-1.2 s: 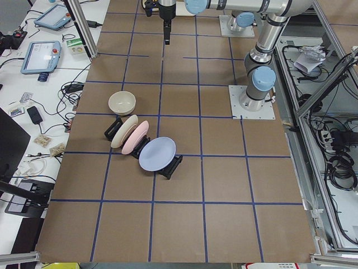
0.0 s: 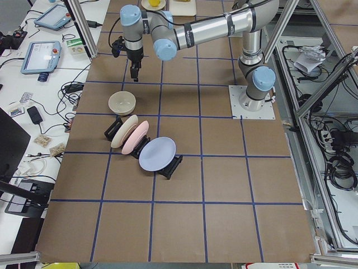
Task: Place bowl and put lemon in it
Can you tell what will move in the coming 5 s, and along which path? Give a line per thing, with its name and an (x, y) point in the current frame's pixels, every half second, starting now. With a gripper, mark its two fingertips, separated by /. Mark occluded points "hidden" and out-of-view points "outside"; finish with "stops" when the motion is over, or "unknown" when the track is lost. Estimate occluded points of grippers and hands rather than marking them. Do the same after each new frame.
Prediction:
cream bowl: (122, 103) (122, 103) (122, 103) (122, 103) (122, 103) (122, 103) (124, 101) (125, 99) (127, 95) (128, 91) (130, 86)
right gripper: (136, 82)/(133, 77) (122, 101)/(119, 97) (118, 110)/(115, 106) (120, 114)/(117, 109) (122, 116)/(119, 112) (123, 115)/(121, 113) (123, 113)/(122, 111) (124, 110)/(123, 108) (125, 105)/(124, 103) (126, 100)/(125, 98) (128, 94)/(127, 92)

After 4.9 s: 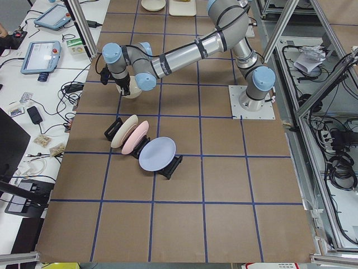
cream bowl: (129, 87) (139, 75) (150, 63) (160, 50) stops
yellow lemon: hidden hidden hidden (157, 3) hidden hidden (159, 42) (162, 46) (163, 50) stops
right gripper: (127, 96)/(126, 94) (138, 82)/(137, 80) (149, 69)/(148, 67) (160, 55)/(159, 54) (157, 57)/(156, 54) (159, 54)/(158, 50) (163, 47)/(163, 44) (162, 46)/(162, 42) stops
left gripper: outside outside outside (152, 6)/(154, 2) outside outside (157, 45)/(158, 41) (159, 50)/(159, 45) (161, 53)/(160, 48) (161, 53)/(159, 48) outside

